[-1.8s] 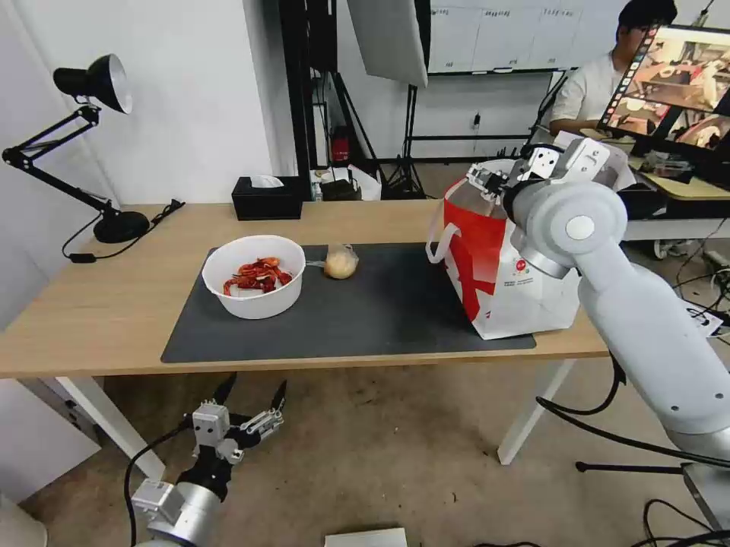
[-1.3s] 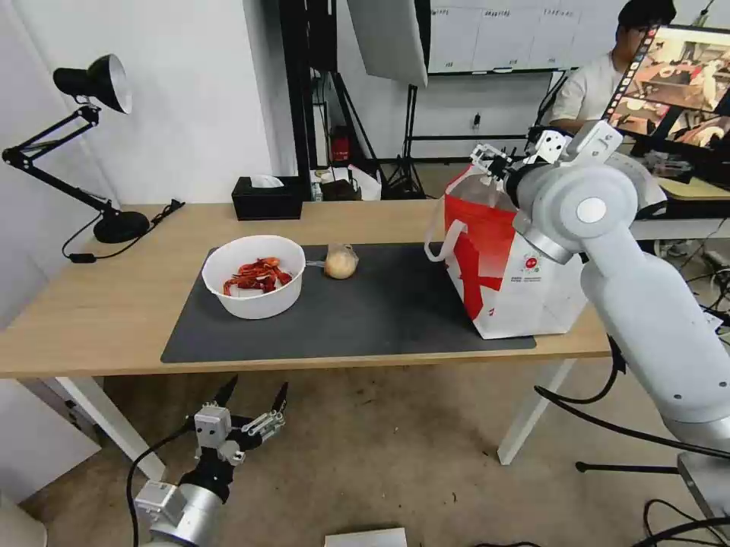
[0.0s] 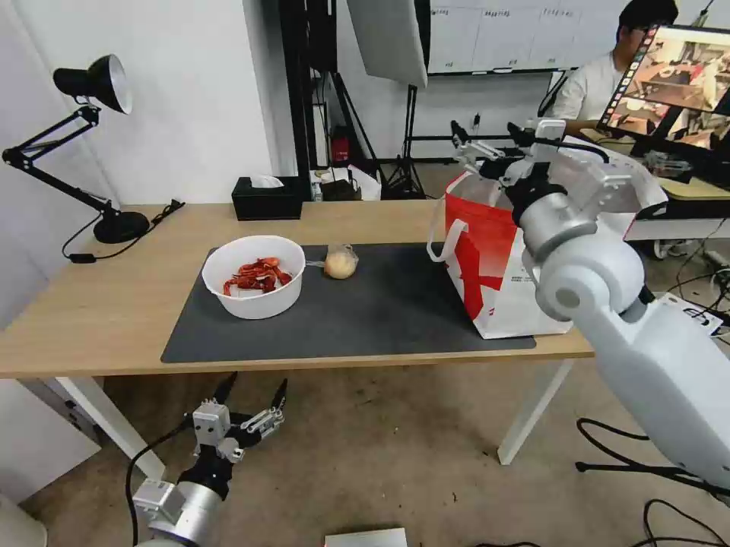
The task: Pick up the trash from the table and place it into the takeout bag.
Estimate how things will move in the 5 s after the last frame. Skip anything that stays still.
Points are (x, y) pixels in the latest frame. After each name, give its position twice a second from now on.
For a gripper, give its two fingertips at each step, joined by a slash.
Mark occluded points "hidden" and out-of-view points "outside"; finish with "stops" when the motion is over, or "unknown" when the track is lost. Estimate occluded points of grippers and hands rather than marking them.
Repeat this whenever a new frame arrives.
robot's left gripper: (235, 376)/(287, 382) (236, 375)/(288, 381) (236, 377)/(288, 383) (233, 382)/(286, 388) (230, 383)/(283, 389) (228, 383)/(282, 389) (229, 382)/(282, 387) (230, 383)/(283, 388) (230, 383)/(282, 388) (228, 383)/(281, 387) (219, 384)/(271, 387)
robot's right gripper: (508, 124)/(451, 125) (479, 160)/(421, 181) (473, 253)/(415, 282) (487, 333)/(427, 352) (496, 364)/(438, 374) (493, 375)/(436, 384) (493, 378)/(436, 387) (492, 380)/(435, 389) (484, 371)/(427, 381) (436, 281)/(385, 297) (389, 237)/(345, 250)

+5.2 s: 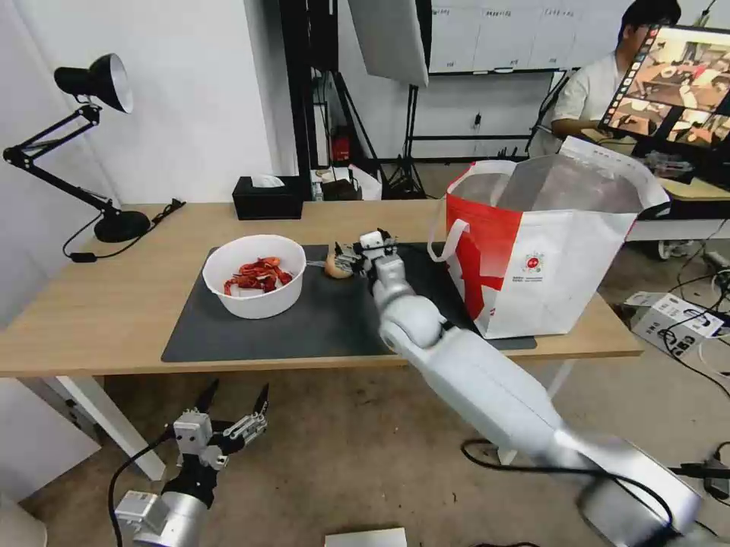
plastic-wrapped round bun: (340, 262) (340, 262) (340, 262) (343, 258) (344, 255) (364, 231) (430, 173) (500, 137) (513, 147) hidden hidden
robot's left gripper: (216, 384)/(268, 387) (209, 383)/(261, 385) (204, 384)/(256, 385) (200, 386)/(254, 387) (198, 385)/(254, 386) (206, 385)/(261, 387) (213, 386)/(267, 389) stops
robot's right gripper: (380, 230)/(338, 244) (356, 244)/(319, 257) (361, 256)/(325, 270) (358, 257)/(330, 268) (353, 263)/(345, 266) (372, 243)/(370, 244) (437, 156)/(435, 156) (517, 155)/(505, 156) (531, 160)/(487, 164) (532, 163)/(471, 168) (465, 193)/(412, 201)

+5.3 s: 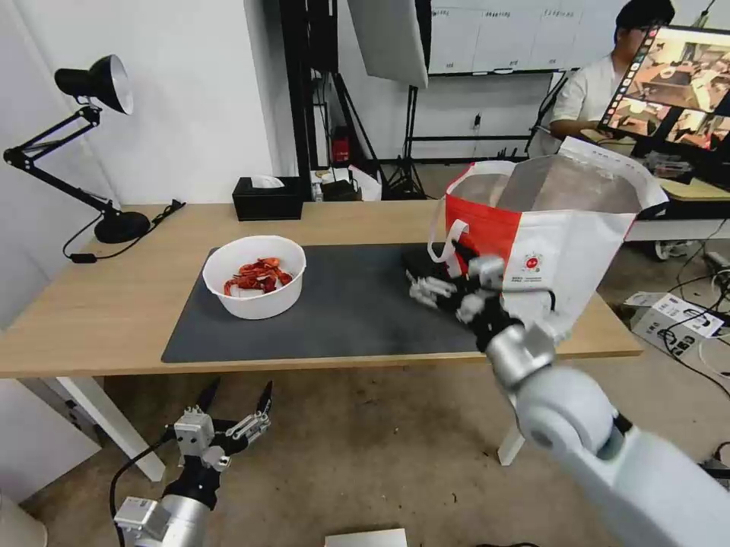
robot's left gripper: (218, 381)/(271, 384) (224, 383)/(277, 387) (226, 386)/(279, 390) (227, 386)/(280, 391) (214, 355)/(266, 359) (181, 298)/(232, 303) (184, 263)/(227, 261) (196, 276)/(233, 263) (198, 291)/(236, 273) (210, 292)/(239, 278) (226, 288)/(234, 284)
robot's right gripper: (453, 242)/(402, 257) (477, 314)/(427, 327) (481, 365)/(431, 373) stops

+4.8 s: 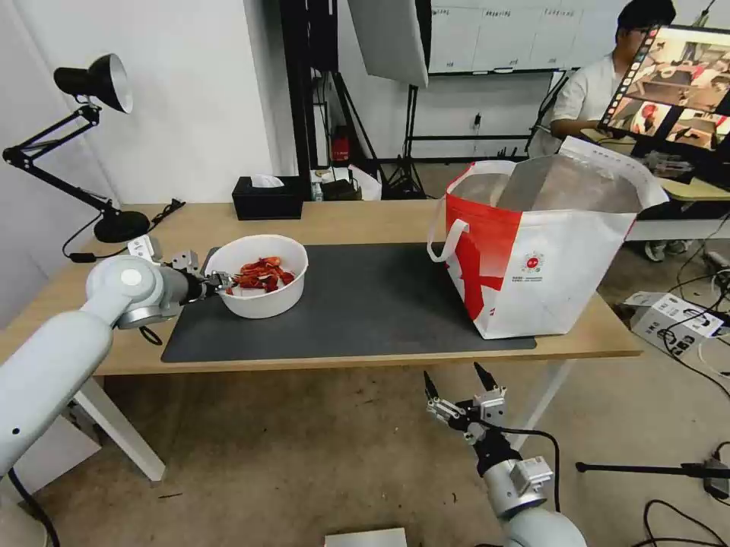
white bowl with crayfish shells: (257, 276) (274, 263) (291, 251) (347, 205) (403, 160) (460, 114) (519, 130) (537, 160) (539, 186) (504, 219) hidden
robot's left gripper: (219, 290)/(236, 283) (231, 289)/(231, 289) (253, 239)/(253, 239) (270, 212)/(271, 212) (315, 137)/(316, 137) (392, 96)/(393, 96) (457, 112)/(457, 112) (478, 144)/(479, 144) (486, 168)/(486, 168) (489, 178)/(509, 180) (480, 175)/(531, 180)

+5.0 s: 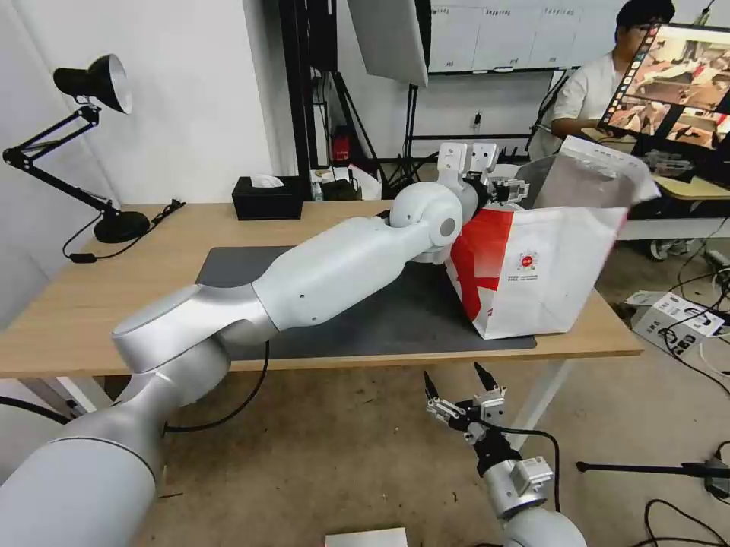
robot's left gripper: (480, 175)/(531, 180) (442, 151)/(496, 154) (396, 158)/(447, 164) (347, 181)/(390, 194) (305, 213)/(345, 229) (276, 262)/(315, 281) (231, 291)/(272, 305) (184, 336)/(233, 342) (149, 373)/(208, 370) stops

